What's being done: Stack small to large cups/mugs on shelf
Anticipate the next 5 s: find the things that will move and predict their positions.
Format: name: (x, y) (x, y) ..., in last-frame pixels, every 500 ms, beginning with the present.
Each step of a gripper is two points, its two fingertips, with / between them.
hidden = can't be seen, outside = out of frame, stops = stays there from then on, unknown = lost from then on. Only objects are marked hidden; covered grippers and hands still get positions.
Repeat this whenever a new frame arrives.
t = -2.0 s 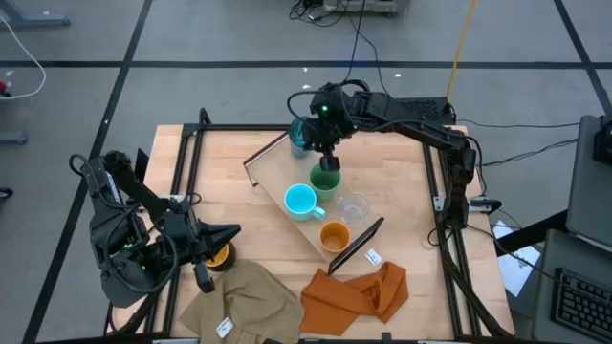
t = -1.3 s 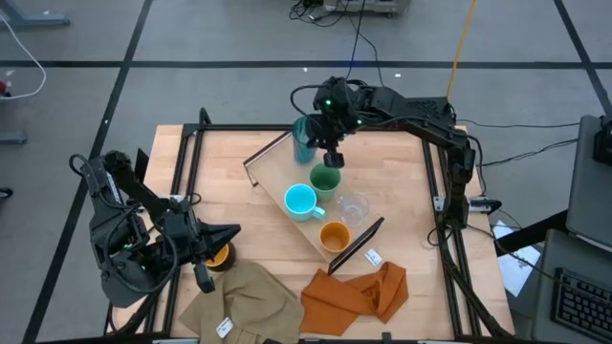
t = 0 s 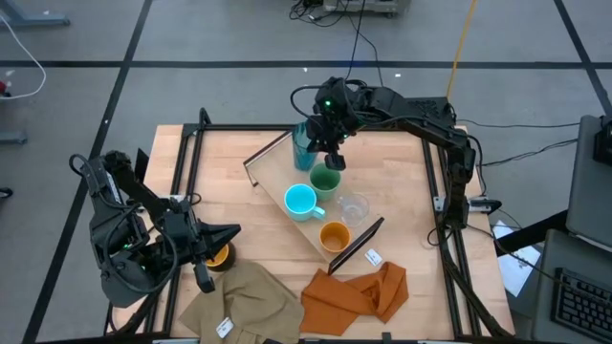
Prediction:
robot's left gripper: (242, 227)/(242, 227) (242, 227)/(242, 227) (242, 227)/(242, 227) (242, 224)/(243, 225) (221, 211)/(221, 212) (201, 238)/(202, 238) (209, 276)/(210, 278) (217, 263)/(223, 276) (220, 262)/(225, 276) (218, 253)/(223, 267) (216, 253)/(223, 267)
robot's right gripper: (308, 151)/(308, 150) (308, 154)/(307, 146) (307, 149)/(306, 141) (313, 154)/(310, 145) (322, 218)/(317, 211) (328, 239)/(323, 233) (326, 261)/(320, 254) (327, 267)/(322, 261) (331, 275)/(325, 268) (331, 280)/(325, 274) (331, 292)/(325, 285)

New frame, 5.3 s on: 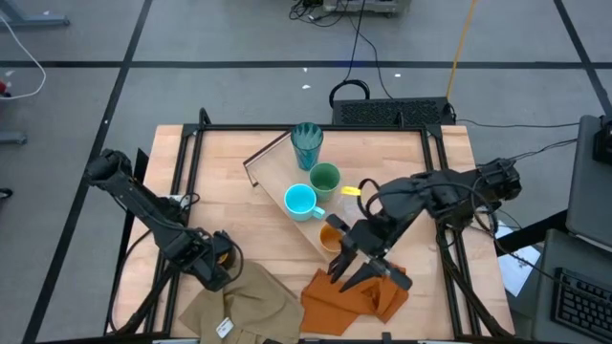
black mug with yellow interior: (217, 254) (218, 253) (220, 251) (222, 247) (230, 227) (238, 208) (248, 193) (258, 177) (263, 174) (267, 173) (271, 173)
robot's left gripper: (215, 256)/(222, 269) (218, 260)/(219, 263) (218, 262)/(219, 263) (228, 260)/(229, 262) (235, 233)/(235, 233) (241, 216)/(242, 217) (252, 188)/(253, 189) (264, 179)/(264, 179) (275, 171)/(276, 172) (275, 176)/(276, 176) (279, 175)/(280, 175)

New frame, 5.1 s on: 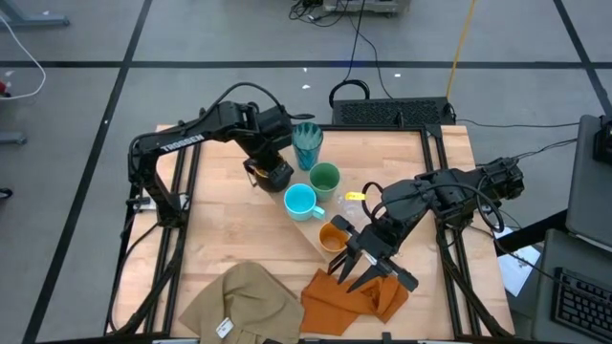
robot's left gripper: (279, 175)/(280, 175) (281, 173)/(284, 176) (281, 172)/(284, 175) (283, 172)/(286, 176) (275, 168)/(285, 179) (270, 157)/(275, 167) (267, 155)/(260, 168) (255, 178)/(255, 179) (254, 208)/(254, 211) (266, 237)/(264, 241) (268, 220)/(266, 224)
robot's right gripper: (348, 292)/(341, 285) (348, 292)/(341, 285) (348, 292)/(341, 285) (348, 292)/(341, 285) (348, 292)/(341, 285) (343, 267)/(338, 260) (349, 219)/(345, 210) (393, 199)/(388, 191) (398, 209)/(394, 201) (378, 203)/(378, 197) (396, 185)/(394, 178)

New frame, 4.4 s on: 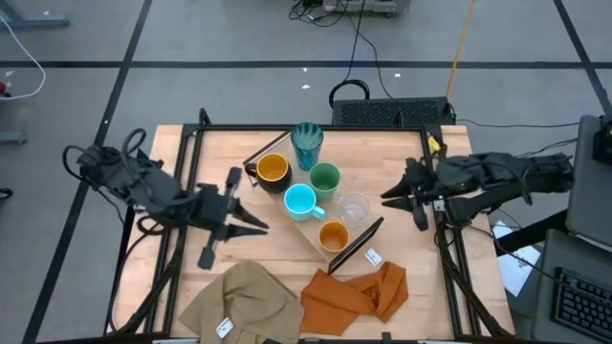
robot's left gripper: (268, 228)/(267, 233) (274, 217)/(272, 220) (281, 217)/(279, 220) (262, 207)/(261, 210) (225, 195)/(224, 198) (205, 183)/(205, 186) (213, 188)/(213, 191) (228, 207)/(228, 210) (235, 212)/(235, 215) (239, 212)/(239, 214) (240, 219)/(239, 222)
robot's right gripper: (383, 205)/(383, 199) (397, 182)/(395, 175) (387, 193)/(387, 187) (385, 198)/(384, 192) (401, 193)/(400, 187) (417, 187)/(416, 181) (412, 188)/(412, 181) (396, 205)/(394, 200) (388, 211)/(387, 206) (384, 216)/(383, 211) (383, 217)/(382, 212)

